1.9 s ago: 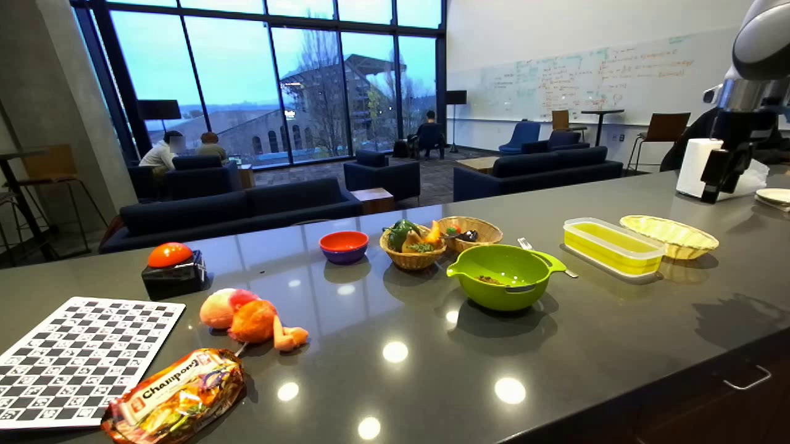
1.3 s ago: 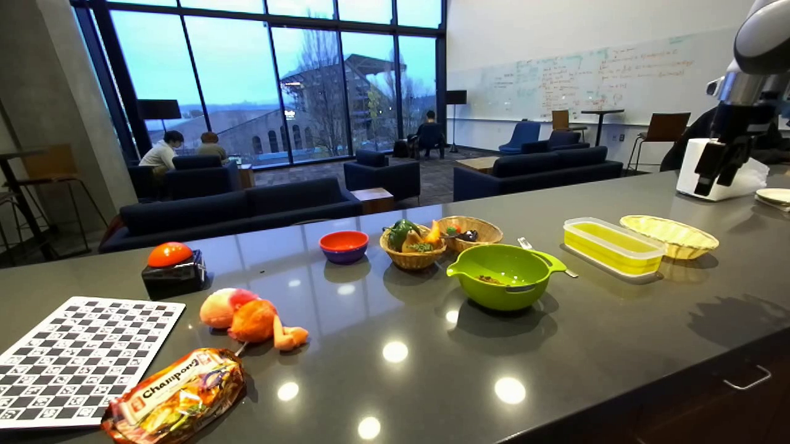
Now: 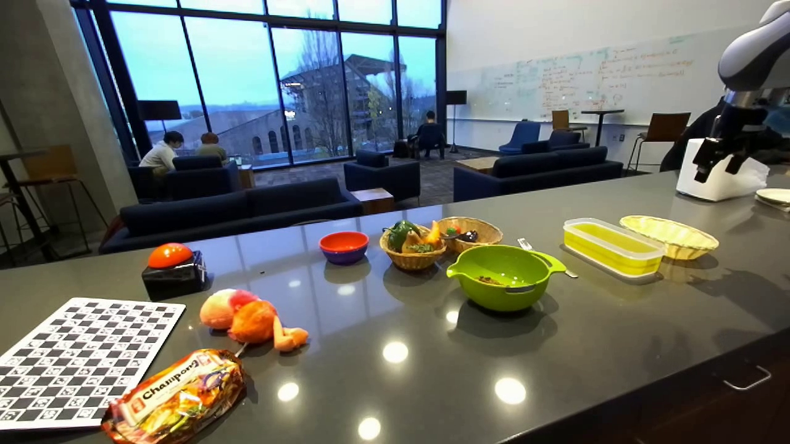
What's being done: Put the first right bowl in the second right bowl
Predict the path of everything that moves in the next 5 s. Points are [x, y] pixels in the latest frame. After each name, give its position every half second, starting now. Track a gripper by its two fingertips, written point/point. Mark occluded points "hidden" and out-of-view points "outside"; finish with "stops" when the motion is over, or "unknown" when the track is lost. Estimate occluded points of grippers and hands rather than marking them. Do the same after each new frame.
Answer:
gripper: [728, 175]/[700, 183] [727, 193]/[697, 199] [723, 218]/[693, 223] [733, 229]/[701, 233] [726, 217]/[695, 220] [716, 219]/[686, 221] [711, 219]/[681, 221] [708, 220]/[677, 222] [713, 231]/[680, 233] [712, 236]/[687, 237] [702, 234]/[693, 235]

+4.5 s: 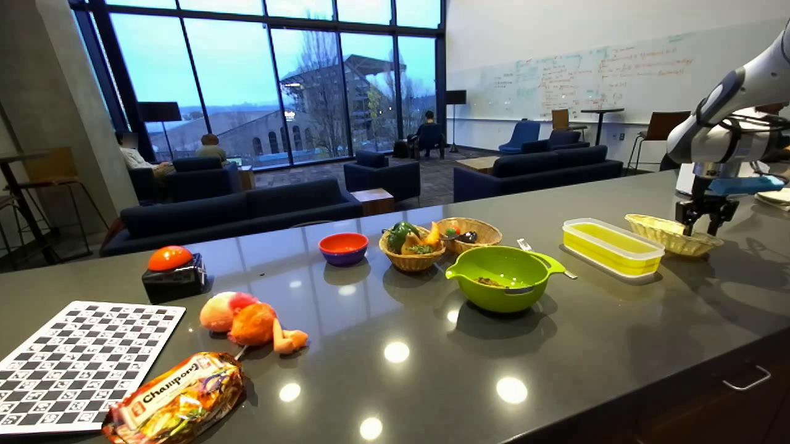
gripper: [711, 236]/[687, 237] [701, 234]/[693, 235] [700, 229]/[694, 230] [697, 224]/[691, 225] [697, 219]/[691, 219] [700, 210]/[694, 211] [712, 211]/[693, 213] [716, 222]/[684, 225] [704, 236]/[677, 240] [697, 236]/[683, 238] [692, 232]/[686, 233]

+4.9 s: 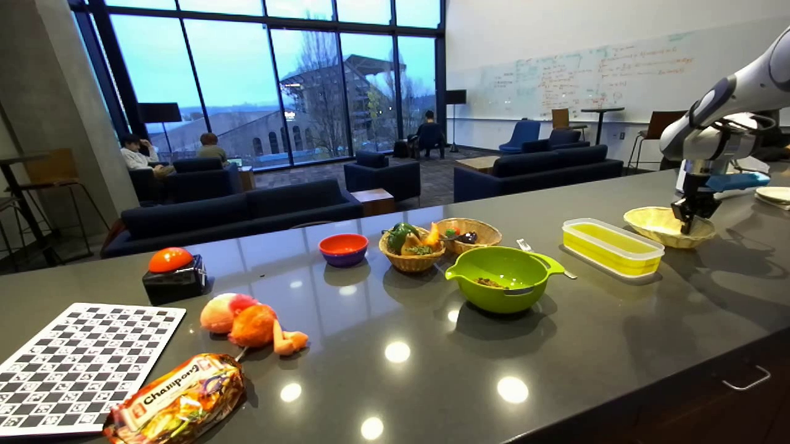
pale yellow wicker basket: [669, 227] [668, 222] [668, 215] [672, 211] [677, 207] [682, 205] [685, 205] [684, 196] [682, 189] [679, 186] [676, 193]
gripper: [693, 233]/[686, 234] [689, 223]/[687, 223] [691, 212]/[688, 212] [697, 210]/[694, 210] [704, 205]/[701, 205] [715, 203]/[711, 203] [715, 201]/[711, 202] [717, 194]/[713, 195] [709, 187]/[706, 187] [703, 188]/[700, 188] [692, 197]/[691, 198]

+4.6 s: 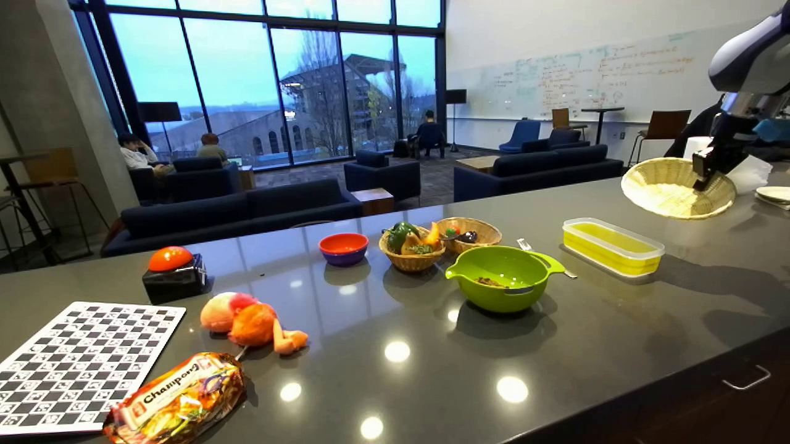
pale yellow wicker basket: [678, 187] [675, 194] [664, 192] [645, 188] [627, 192] [621, 201] [616, 211] [611, 220] [605, 225] [603, 223] [605, 218]
gripper: [701, 191]/[698, 191] [691, 198]/[689, 198] [677, 195]/[676, 195] [656, 192]/[655, 191] [641, 196]/[639, 196] [634, 205]/[633, 204] [633, 216]/[631, 215] [627, 225]/[625, 224] [619, 234]/[617, 233] [616, 231]/[615, 230] [621, 227]/[619, 226]

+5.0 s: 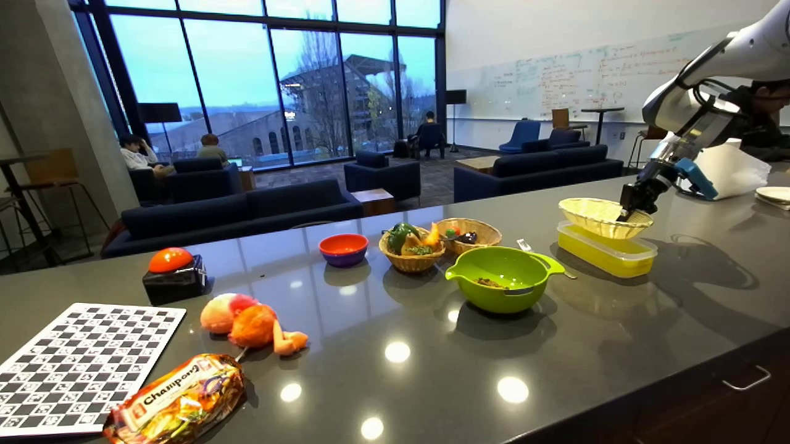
pale yellow wicker basket: [605, 218] [609, 222] [612, 224] [613, 226] [615, 228] [616, 232] stops
gripper: [621, 227]/[619, 226] [625, 232]/[623, 230] [628, 233]/[626, 231] [632, 235]/[630, 234] [632, 236]/[630, 235] [634, 239]/[632, 238] [637, 243]/[635, 242] [641, 244]/[630, 238] [649, 236]/[630, 227] [678, 224]/[654, 218] [718, 221]/[685, 216]

